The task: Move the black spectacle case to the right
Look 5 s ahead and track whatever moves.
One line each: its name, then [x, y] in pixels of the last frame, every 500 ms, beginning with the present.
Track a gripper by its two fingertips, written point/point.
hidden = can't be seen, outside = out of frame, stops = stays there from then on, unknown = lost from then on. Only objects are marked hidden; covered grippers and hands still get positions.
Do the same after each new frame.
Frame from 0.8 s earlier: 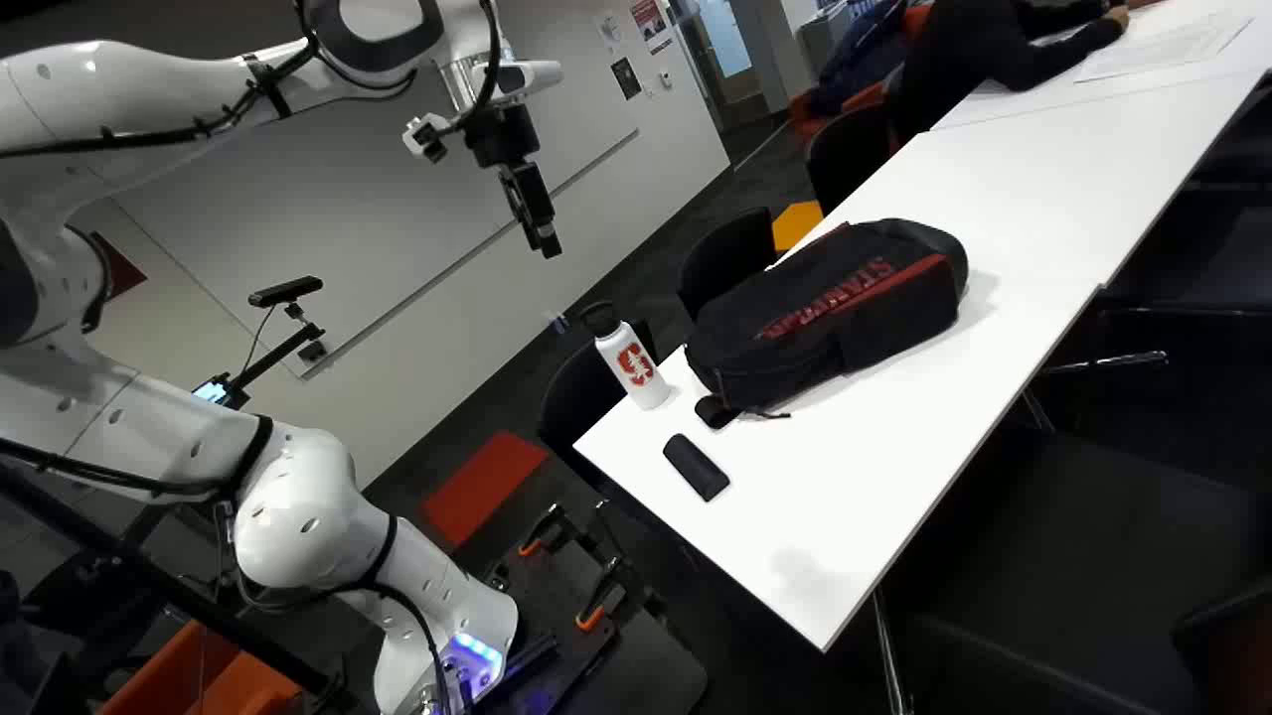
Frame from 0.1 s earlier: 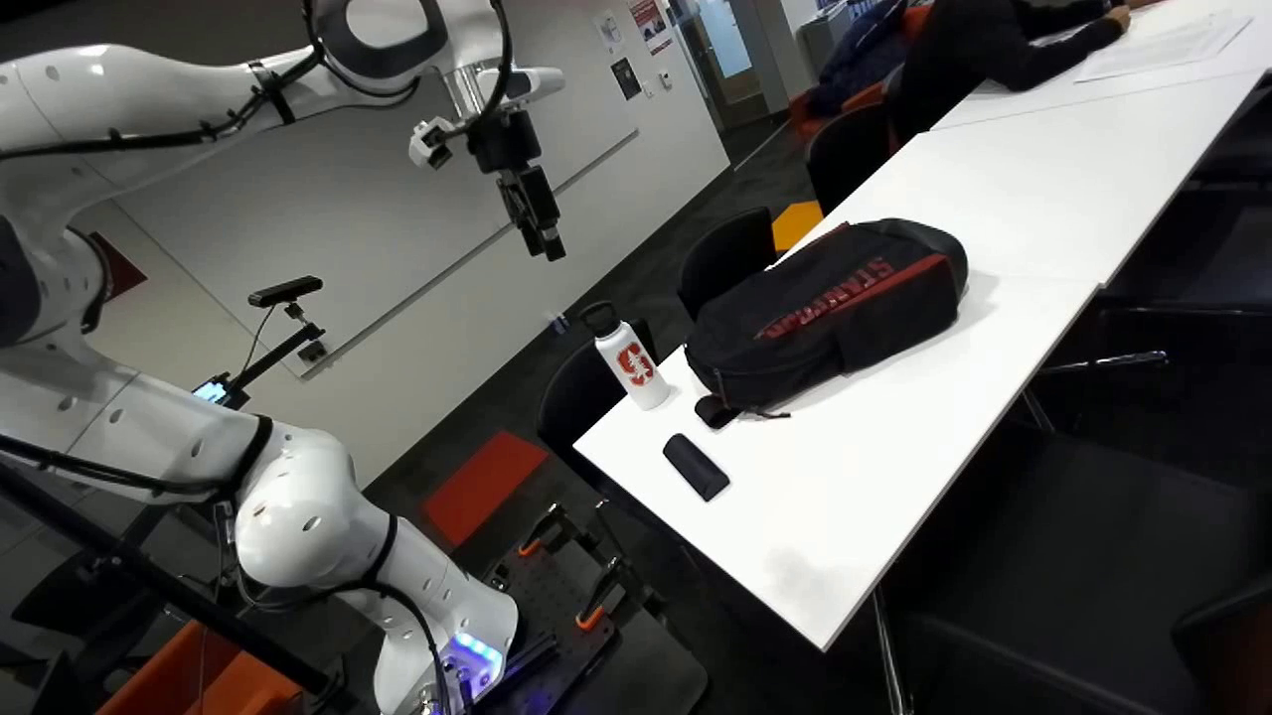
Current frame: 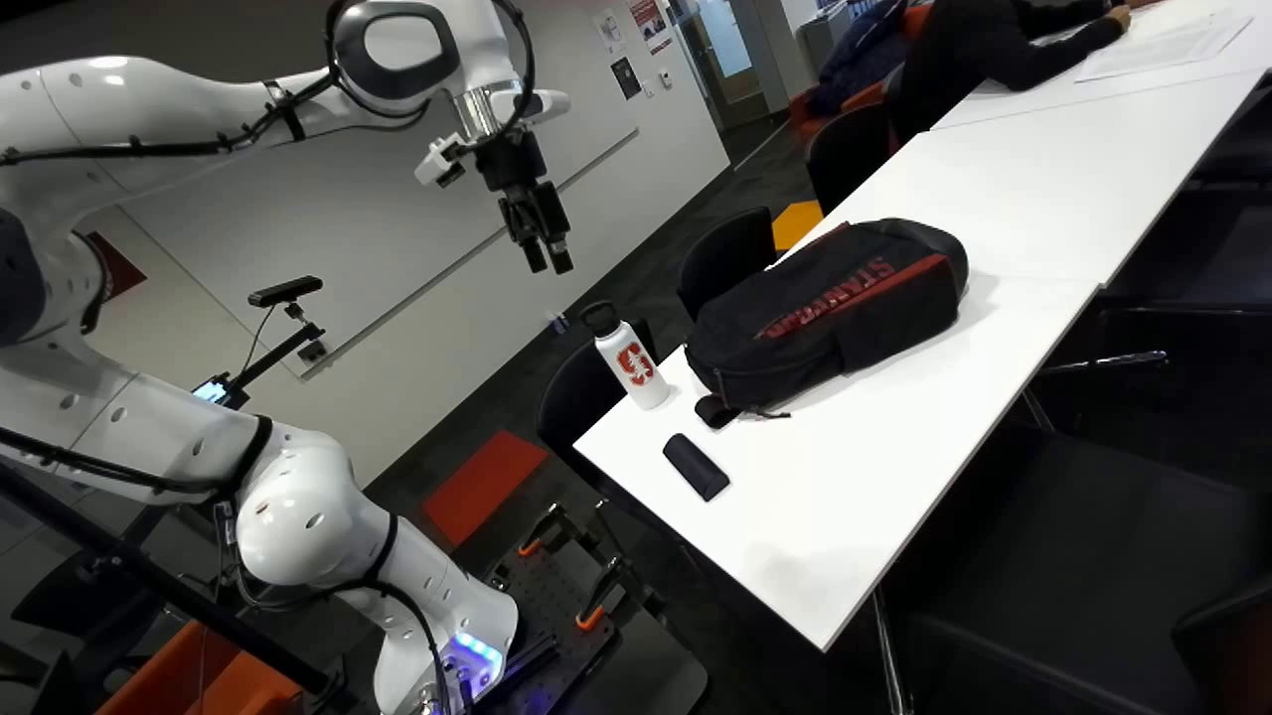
black spectacle case: [696, 467] [696, 467] [696, 467] [696, 467] [696, 467] [696, 467] [696, 467] [696, 467] [696, 467] [716, 478] [757, 485]
gripper: [568, 270]/[543, 269] [616, 354]/[576, 362] [627, 362]/[586, 372] [666, 382]/[625, 407] [687, 405]/[647, 432] [684, 409]/[646, 437] [683, 423]/[647, 452] [697, 437]/[662, 464] [703, 450]/[677, 469] [724, 455]/[697, 471] [782, 468]/[751, 479]

